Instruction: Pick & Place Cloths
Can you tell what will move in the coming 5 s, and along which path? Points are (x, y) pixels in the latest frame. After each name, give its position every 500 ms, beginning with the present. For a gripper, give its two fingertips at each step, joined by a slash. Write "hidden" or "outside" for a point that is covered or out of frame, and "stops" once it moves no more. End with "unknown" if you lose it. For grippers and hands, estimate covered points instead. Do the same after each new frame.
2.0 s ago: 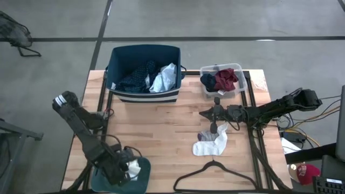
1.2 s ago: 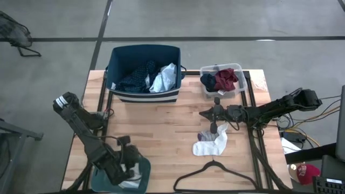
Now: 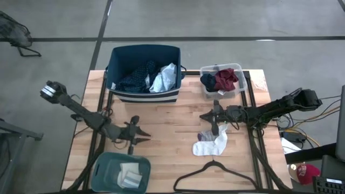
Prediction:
white sock: (213, 143) (213, 143) (213, 143) (213, 143) (212, 143) (202, 143) (194, 140) (199, 137) (203, 127) (194, 133) (209, 134)
grey sock with purple toe: (209, 136) (209, 136) (209, 136) (209, 136) (207, 136) (197, 140) (189, 144) (195, 140) (201, 131) (192, 138) (198, 134)
robot's left gripper: (151, 136)/(151, 140) (150, 126)/(150, 130) (154, 124)/(154, 131) (154, 125)/(153, 134) stops
robot's right gripper: (199, 116)/(199, 116) (205, 126)/(206, 124) (223, 136)/(227, 132) (220, 143)/(225, 136) (220, 145)/(223, 139) (211, 143)/(211, 143) (200, 138)/(200, 137) (204, 139)/(204, 139) (206, 129)/(206, 129) (198, 127)/(199, 127) (202, 133)/(203, 131)

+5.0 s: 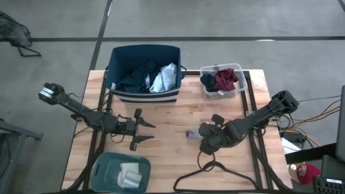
white sock: (209, 134) (211, 133) (211, 132) (200, 135) (190, 138) (180, 141) (176, 142) (175, 142) (170, 143) (156, 154) (142, 164)
grey sock with purple toe: (198, 134) (198, 134) (198, 134) (194, 133) (190, 135) (186, 138) stops
robot's left gripper: (156, 126)/(154, 136) (156, 126)/(154, 136) (156, 126)/(154, 135) (156, 126)/(154, 135) (156, 126)/(154, 135) (160, 127)/(159, 137) (172, 134)/(172, 143) (177, 136)/(177, 144) (171, 140)/(171, 140) (134, 152)/(134, 153) (129, 164)/(129, 165)
robot's right gripper: (202, 133)/(203, 131) (209, 140)/(212, 134) (212, 142)/(214, 139) (209, 138)/(209, 138) (199, 123)/(199, 123) (187, 130)/(187, 130) (179, 136)/(179, 136) (178, 137)/(178, 137) (178, 137)/(179, 136) (184, 130)/(186, 125) (184, 126)/(188, 119)

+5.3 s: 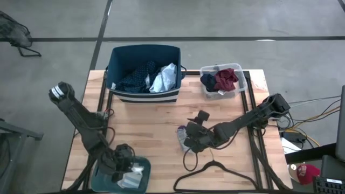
grey sock with purple toe: (184, 139) (184, 139) (184, 139) (179, 139) (173, 140) (166, 143) (164, 144) (149, 156) (134, 167) (129, 172) (131, 171)
robot's left gripper: (132, 169)/(132, 172) (134, 169)/(132, 176) (130, 175)/(126, 183) (144, 147)/(143, 155) (149, 141)/(150, 149) (159, 138)/(160, 146) (164, 140)/(165, 147) (164, 148)/(164, 149) (136, 165)/(136, 166) (128, 167)/(127, 168) (130, 167)/(127, 172)
robot's right gripper: (184, 125)/(187, 119) (184, 134)/(187, 127) (185, 137)/(188, 130) (181, 140)/(183, 135) (174, 139)/(174, 139) (168, 144)/(168, 144) (166, 145)/(166, 144) (167, 146)/(167, 144) (170, 147)/(169, 143) stops

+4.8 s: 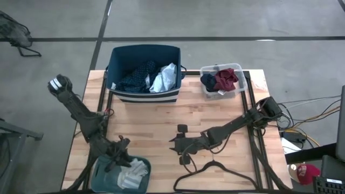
robot's left gripper: (132, 165)/(131, 168) (128, 171)/(123, 176) (146, 145)/(146, 146) (148, 133)/(148, 133) (139, 129)/(139, 130) (131, 125)/(131, 125) (131, 121)/(130, 122) stops
robot's right gripper: (170, 148)/(169, 142) (169, 146)/(169, 143) (169, 142)/(169, 142) (184, 131)/(184, 131) (200, 124)/(200, 124) (210, 120)/(210, 120) (216, 117)/(216, 117) (220, 114)/(220, 114) stops

